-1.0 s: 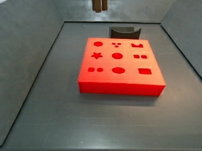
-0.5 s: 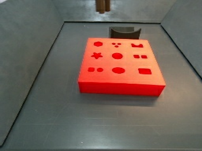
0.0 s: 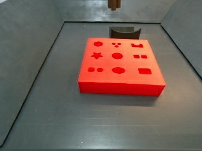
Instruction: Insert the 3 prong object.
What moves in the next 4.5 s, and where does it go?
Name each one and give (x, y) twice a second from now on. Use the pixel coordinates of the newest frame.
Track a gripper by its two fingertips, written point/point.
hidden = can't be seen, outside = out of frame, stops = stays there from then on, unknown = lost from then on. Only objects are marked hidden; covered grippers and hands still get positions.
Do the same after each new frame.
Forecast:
brown three-prong peg: (114, 4) (117, 5) (121, 11) (121, 19) (120, 24) (120, 27) (119, 29) (118, 31) (116, 35) (115, 39)
red block with shaped holes: (121, 68) (121, 68) (121, 68) (121, 68) (121, 68) (121, 68) (120, 68) (120, 68) (118, 69) (116, 70)
robot gripper: outside outside (116, 8)/(132, 8) (115, 18)/(130, 18) (114, 24)/(128, 23) (114, 27)/(129, 26) (113, 29)/(128, 28) (112, 31)/(126, 31) (110, 36)/(124, 36) (108, 42)/(122, 42)

